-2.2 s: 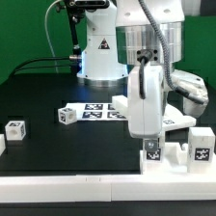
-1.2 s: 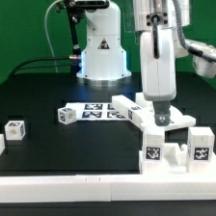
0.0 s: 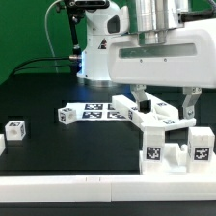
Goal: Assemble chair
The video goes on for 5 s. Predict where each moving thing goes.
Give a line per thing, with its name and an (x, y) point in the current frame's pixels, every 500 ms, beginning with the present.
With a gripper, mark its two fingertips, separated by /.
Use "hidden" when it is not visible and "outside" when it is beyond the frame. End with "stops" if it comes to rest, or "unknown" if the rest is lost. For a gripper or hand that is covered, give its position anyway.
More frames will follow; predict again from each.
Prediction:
white chair seat with legs: (177, 154) (177, 154) (177, 154) (177, 154) (177, 154) (177, 154) (176, 153) (177, 153) (177, 149) (172, 138) (166, 126)
gripper: (149, 112)/(183, 117) (139, 117)/(183, 115) (132, 117)/(175, 114) (119, 118)/(160, 118) (119, 146)/(159, 149) (129, 156)/(170, 158) (128, 164)/(168, 165) (139, 165)/(157, 166) (141, 165)/(143, 165) (122, 147)/(124, 147) (124, 113)/(125, 113)

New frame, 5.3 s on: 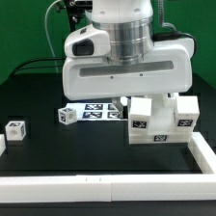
white chair seat with legs: (163, 119) (168, 121) (163, 128) (159, 136) (166, 141) (172, 147) (162, 139) stops
gripper: (128, 117)/(130, 117) (131, 113)/(133, 113) (138, 130)/(140, 130) (128, 125)/(130, 124) (131, 128)/(133, 128) (138, 136)/(140, 136) (127, 139)/(149, 138) (110, 133)/(150, 131) (106, 94)/(148, 90) (114, 74)/(154, 71) (114, 75)/(151, 72)

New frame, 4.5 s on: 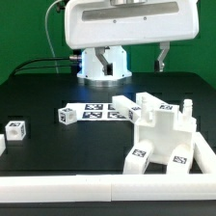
white chair backrest: (153, 113) (153, 113) (153, 113) (153, 113) (153, 113) (153, 113) (153, 113) (153, 113) (153, 113) (151, 102) (133, 95)
gripper: (114, 74)/(154, 71) (114, 75)/(151, 72) (121, 78)/(157, 74) (118, 92)/(150, 88) (123, 97)/(153, 92) (122, 99)/(151, 94) (127, 104)/(148, 96) (124, 110)/(145, 102) (119, 117)/(139, 110) (126, 109)/(134, 104) (121, 97)/(124, 91)

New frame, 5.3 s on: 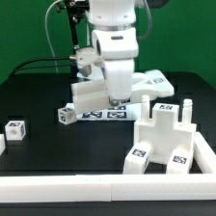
white chair backrest: (122, 91) (106, 102) (90, 114) (81, 123) (75, 132) (69, 140) stops
gripper: (115, 102)/(113, 96) (112, 100)/(104, 94) (94, 113)/(83, 107) (89, 135)/(78, 128) (79, 139)/(67, 132) (79, 152)/(69, 144) (82, 157)/(62, 139) (72, 136)/(58, 113) (52, 136)/(57, 112) (39, 132)/(60, 110) (28, 122)/(63, 111)

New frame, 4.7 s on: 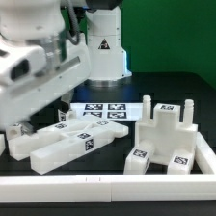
gripper: (32, 129)/(60, 112) (29, 122)/(65, 113) (29, 119)/(63, 121) (39, 119)/(66, 125) (37, 124)/(55, 133) (44, 126)/(65, 133) (32, 119)/(52, 125) (27, 129)/(44, 137) (20, 128)/(36, 136) (30, 135)/(46, 144) (39, 138)/(55, 148)

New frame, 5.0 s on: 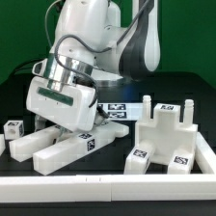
white chair backrest: (71, 142) (70, 143) (72, 119) (73, 96) (75, 72) (72, 69) (68, 72) (72, 82) (66, 82) (59, 82) (55, 83)
gripper: (39, 138)/(55, 148) (42, 140)/(50, 145) (38, 134)/(46, 138) (40, 111)/(50, 113) (51, 95)/(63, 94) (53, 94)/(65, 92) (54, 99)/(67, 95) (56, 101)/(70, 98) (53, 103)/(67, 101) (36, 102)/(50, 99) (39, 106)/(53, 104)

